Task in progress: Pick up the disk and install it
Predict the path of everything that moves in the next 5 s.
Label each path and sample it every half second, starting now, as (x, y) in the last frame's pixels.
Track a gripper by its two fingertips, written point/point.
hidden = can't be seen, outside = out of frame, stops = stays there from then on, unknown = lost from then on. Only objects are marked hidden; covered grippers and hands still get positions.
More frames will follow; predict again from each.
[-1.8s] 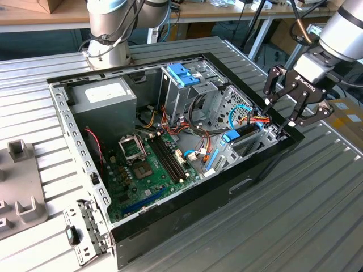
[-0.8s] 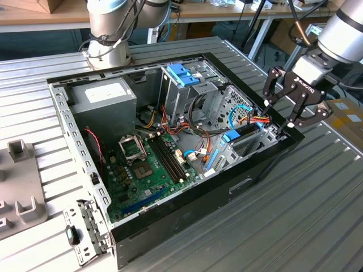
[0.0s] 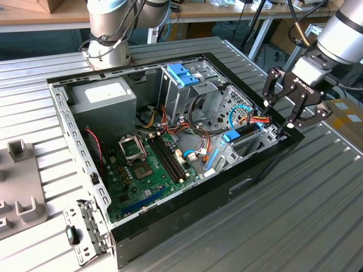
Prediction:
gripper: (267, 115)/(282, 129) (267, 115)/(281, 129) (270, 120)/(277, 125) (272, 121)/(275, 124) (272, 121)/(275, 124) (272, 121)/(275, 124) (274, 119)/(277, 122) (272, 119)/(275, 122) (270, 120)/(273, 123) (266, 122)/(270, 125) (265, 122)/(268, 125)

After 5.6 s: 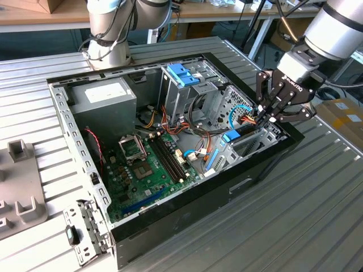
multicolored SATA power cable: (248, 120) (246, 119) (244, 118) (244, 117) stops
gripper: (262, 121)/(265, 124) (258, 119)/(261, 122) (256, 119)/(259, 122) (256, 119)/(258, 122) (256, 119)/(258, 123) stops

